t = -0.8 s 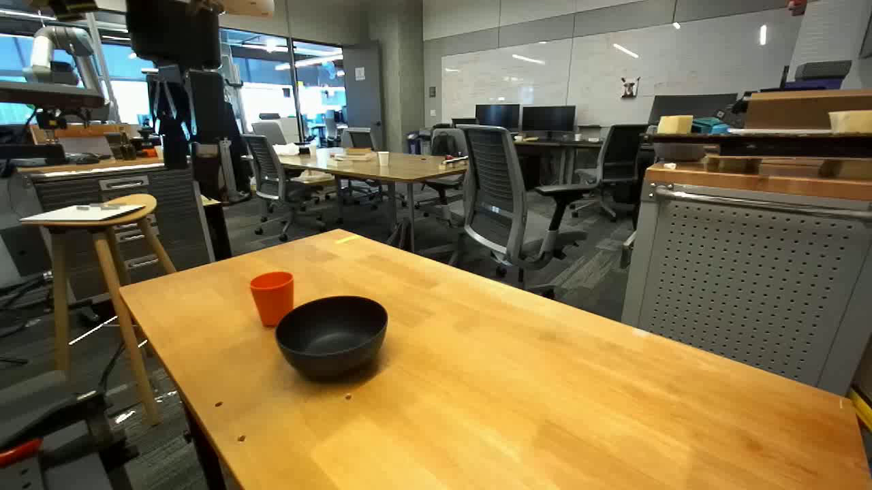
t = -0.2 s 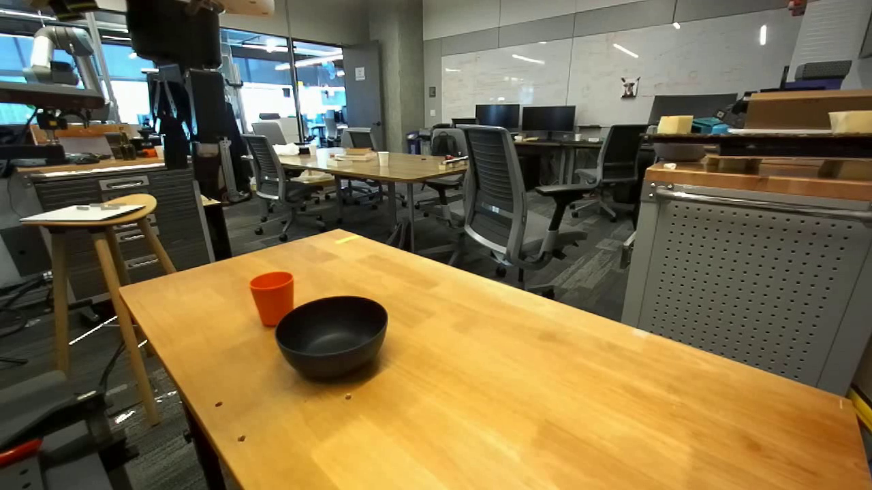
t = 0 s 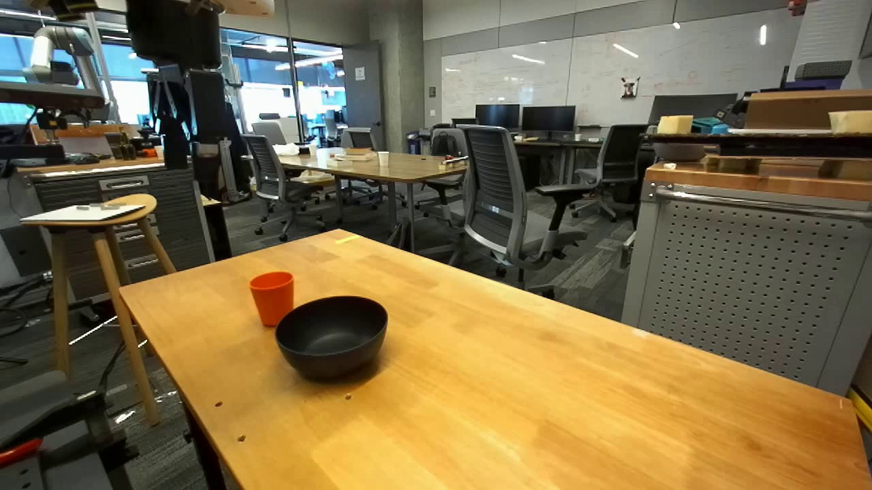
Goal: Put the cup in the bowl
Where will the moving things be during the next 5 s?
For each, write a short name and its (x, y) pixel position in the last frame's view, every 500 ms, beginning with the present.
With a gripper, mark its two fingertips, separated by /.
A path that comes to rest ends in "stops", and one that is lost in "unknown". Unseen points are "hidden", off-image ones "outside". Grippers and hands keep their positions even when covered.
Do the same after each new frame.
orange cup: (272, 298) (272, 298) (272, 298) (272, 298) (272, 298) (274, 296) (280, 281) (310, 234) (343, 229) (336, 275) (324, 299)
gripper: (207, 179)/(179, 170) (224, 242)/(196, 230) (214, 303)/(187, 288) (236, 288)/(204, 283) (267, 271)/(234, 273) (278, 305)/(263, 306) (272, 299)/(270, 300) (307, 242)/(305, 243) (361, 237)/(360, 238) (333, 310)/(333, 311) (312, 334)/(311, 333)

